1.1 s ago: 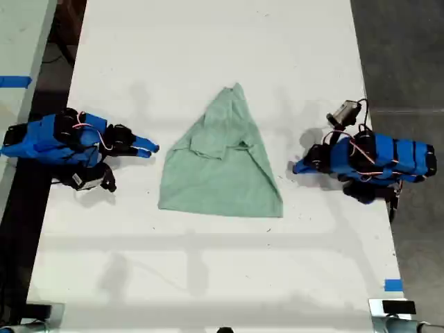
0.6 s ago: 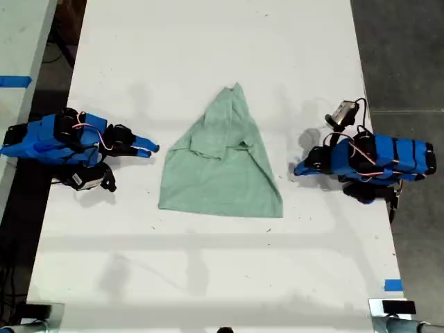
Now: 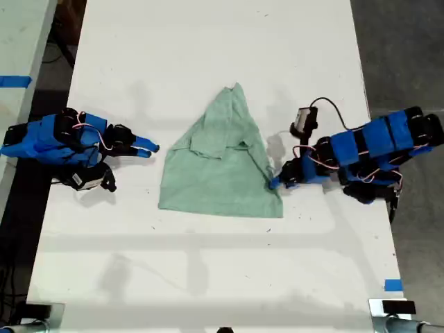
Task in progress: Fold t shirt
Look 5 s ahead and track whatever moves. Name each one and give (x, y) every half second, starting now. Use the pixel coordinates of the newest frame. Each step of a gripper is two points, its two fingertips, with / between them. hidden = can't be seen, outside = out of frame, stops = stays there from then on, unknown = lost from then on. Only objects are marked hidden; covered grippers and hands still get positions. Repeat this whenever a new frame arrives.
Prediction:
light green t-shirt: (221, 165) (218, 164) (213, 164) stops
robot's right gripper: (284, 184)/(294, 185) (274, 181)/(275, 181) (227, 188)/(228, 187) (247, 179)/(250, 178) (287, 189)/(287, 189) (295, 184)/(303, 185) stops

